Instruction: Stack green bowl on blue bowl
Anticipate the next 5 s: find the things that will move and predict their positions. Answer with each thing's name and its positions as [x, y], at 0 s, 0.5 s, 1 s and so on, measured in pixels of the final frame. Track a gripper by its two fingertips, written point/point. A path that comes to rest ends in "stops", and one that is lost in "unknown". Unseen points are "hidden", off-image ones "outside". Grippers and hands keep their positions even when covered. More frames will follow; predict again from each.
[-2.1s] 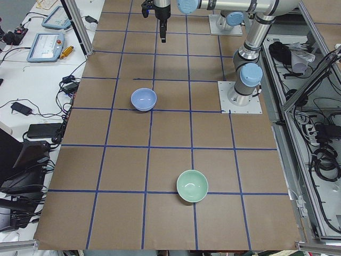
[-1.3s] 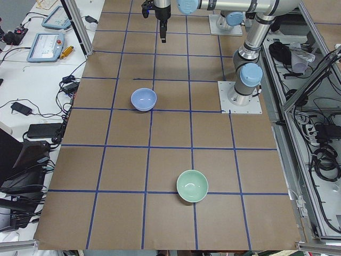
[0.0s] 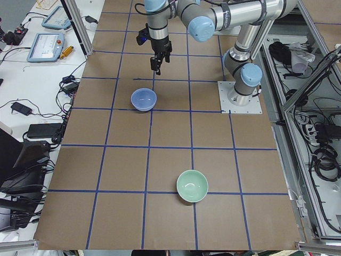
robot's left gripper: [159, 74]/[167, 63] [163, 93]/[174, 81] [168, 115]/[181, 103] [175, 139]/[189, 127] [180, 160]/[196, 150] [188, 173]/[204, 165] [192, 180]/[208, 173] [193, 183]/[210, 176] [194, 185]/[209, 179] [194, 186]/[209, 180] [199, 186]/[208, 182]

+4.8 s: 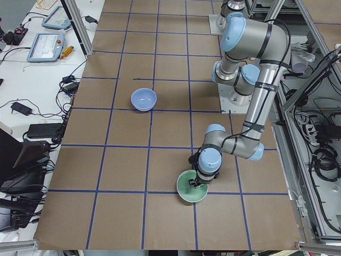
green bowl: [192, 186] [192, 188] [191, 189] [190, 189] [188, 187] [180, 176] [167, 157] [154, 138] [145, 118] [140, 102] [138, 93]
robot's left gripper: [195, 186]/[209, 180] [203, 185]/[205, 184] [203, 185]/[205, 185] [204, 185]/[205, 185] [203, 184]/[204, 183] [195, 173]/[196, 173] [182, 156]/[183, 156] [169, 136]/[170, 136] [159, 116]/[160, 115] [152, 97]/[153, 97] [151, 89]/[151, 88]

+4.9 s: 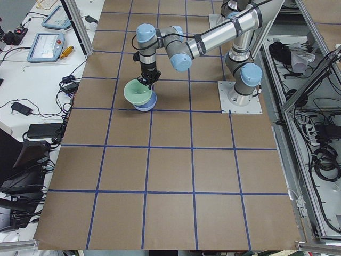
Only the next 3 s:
green bowl: [138, 92] [140, 94] [142, 96] stops
robot's left gripper: [150, 89]/[151, 89] [152, 89]/[153, 89] [151, 91]/[155, 88] [147, 83]/[157, 77] [152, 61]/[160, 52] [159, 50]/[163, 39] [165, 42]/[168, 31]

